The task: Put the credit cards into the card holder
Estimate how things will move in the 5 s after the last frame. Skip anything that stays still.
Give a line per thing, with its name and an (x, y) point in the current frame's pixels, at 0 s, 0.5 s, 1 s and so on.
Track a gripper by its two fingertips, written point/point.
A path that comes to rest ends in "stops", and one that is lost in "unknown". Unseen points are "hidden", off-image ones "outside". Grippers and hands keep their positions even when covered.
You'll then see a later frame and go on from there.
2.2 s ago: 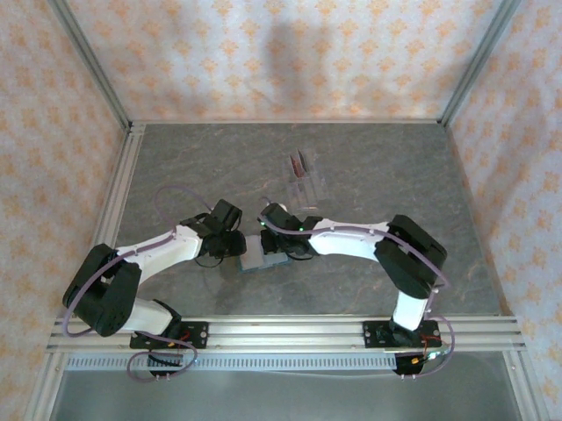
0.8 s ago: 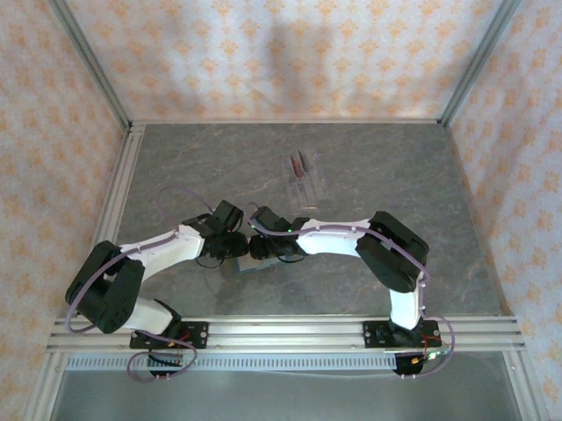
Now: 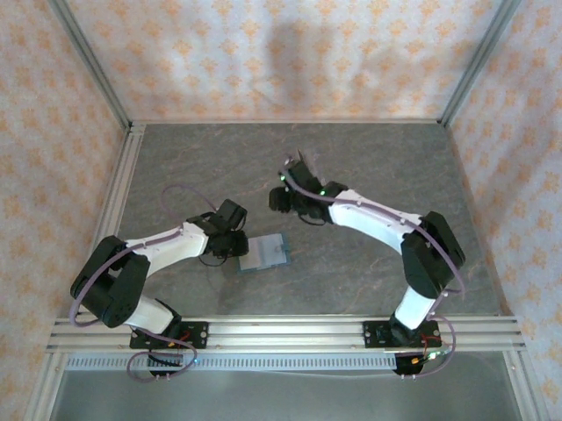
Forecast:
black credit card: (302, 160) hidden (302, 160) (302, 160) (302, 160) hidden (289, 206) (271, 237) (266, 234) (264, 235) (263, 239)
robot's right gripper: (274, 200)/(286, 200) (292, 153)/(302, 153) (295, 155)/(302, 154) (300, 160)/(304, 159) (302, 155)/(302, 155) (303, 146)/(303, 146) (290, 216)/(290, 216) (272, 236)/(272, 236) (269, 236)/(269, 236) (267, 236)/(267, 236) (265, 242)/(265, 242)

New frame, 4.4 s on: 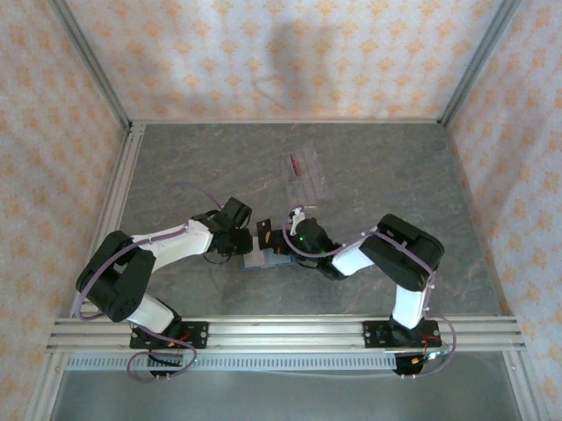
black credit card: (264, 234) (263, 239) (262, 243) (261, 247) (260, 248) (259, 249) (258, 250) (255, 251) stops
robot's left gripper: (243, 247)/(248, 246) (243, 247)/(248, 246) (243, 247)/(248, 246) (242, 247)/(248, 246) (241, 247)/(249, 246) (243, 245)/(246, 244) (243, 248)/(243, 248) (243, 247)/(243, 247) (239, 249)/(239, 249) (235, 257)/(235, 257) (235, 258)/(235, 258)
robot's right gripper: (268, 236)/(268, 236) (265, 238)/(265, 238) (267, 249)/(267, 249) (265, 248)/(265, 248) (264, 248)/(264, 248) (264, 249)/(264, 249) (264, 252)/(264, 252) (259, 253)/(259, 253) stops

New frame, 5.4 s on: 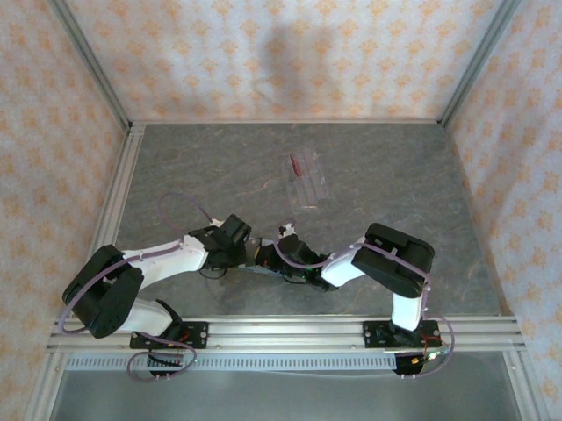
blue card holder with clear sleeves: (265, 258) (269, 260) (273, 262) (277, 261) (279, 261) (277, 262) stops
black credit card: (252, 253) (257, 256) (262, 258) (266, 260) (268, 261) (265, 261) stops
robot's left gripper: (236, 258)/(236, 258) (236, 257)/(236, 257) (236, 257)/(236, 257) (239, 257)/(239, 257) (252, 255)/(252, 255) (254, 255)/(254, 255) (255, 256)/(255, 256) (254, 254)/(254, 254) (252, 254)/(253, 254) (250, 258)/(250, 258) (251, 258)/(251, 258)
robot's right gripper: (257, 254)/(258, 254) (254, 254)/(262, 257) (257, 257)/(269, 260) (264, 260)/(278, 261) (266, 261)/(281, 260) (265, 262)/(277, 262) (261, 264)/(272, 264) (272, 249)/(286, 249) (285, 251)/(297, 252) (285, 256)/(295, 256) (278, 254)/(284, 254)

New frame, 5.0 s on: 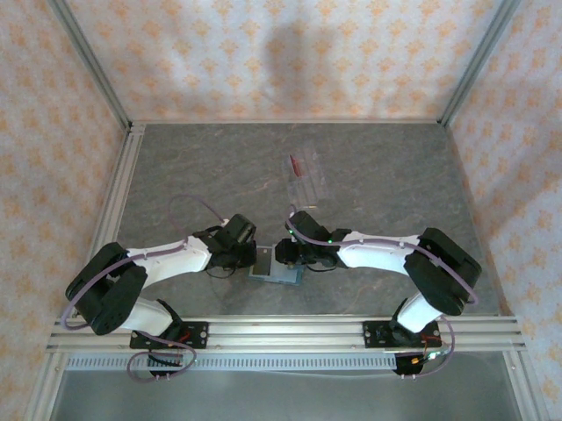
robot's right gripper: (278, 254)/(285, 254) (264, 257)/(273, 257) (257, 254)/(269, 254) (255, 253)/(269, 254) (255, 228)/(271, 230) (282, 178)/(296, 179) (287, 167)/(297, 165) (290, 163)/(297, 161) (293, 164)/(295, 163) (294, 155)/(294, 155) (303, 146)/(303, 146)

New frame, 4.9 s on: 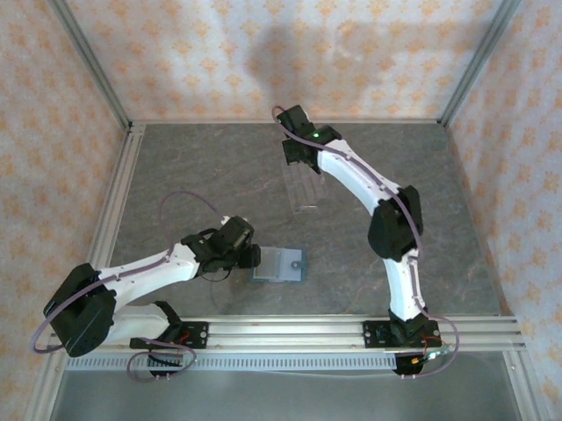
red credit card: hidden (308, 183) (303, 205) (298, 229) (293, 249) (289, 248) (286, 247) (284, 248) (281, 248) stops
robot's left gripper: (242, 256)/(256, 256) (247, 251)/(263, 251) (250, 252)/(264, 254) (250, 254)/(264, 256) (251, 255)/(264, 256) (252, 261)/(265, 260) (249, 258)/(263, 257) (252, 261)/(262, 261) stops
robot's right gripper: (301, 149)/(301, 149) (312, 179)/(312, 179) (306, 226)/(306, 226) (302, 241)/(302, 241) (299, 248)/(299, 248) (299, 243)/(299, 243) (292, 246)/(292, 246) (288, 248)/(288, 248) stops

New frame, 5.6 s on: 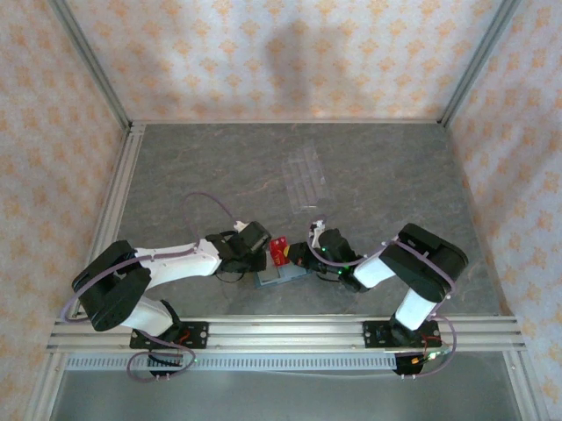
red credit card: (278, 251) (280, 253) (281, 253) (280, 256) (280, 256) (282, 260) (281, 264) (279, 267) (278, 268) (276, 266) (274, 265)
robot's right gripper: (286, 251)/(286, 251) (288, 252)/(288, 252) (289, 253)/(289, 253) (288, 256)/(288, 256) (287, 257)/(287, 257) (288, 261)/(288, 261) (287, 267)/(287, 267) (290, 271)/(290, 271) (288, 269)/(288, 269) (285, 264)/(285, 264) (282, 264)/(282, 264)

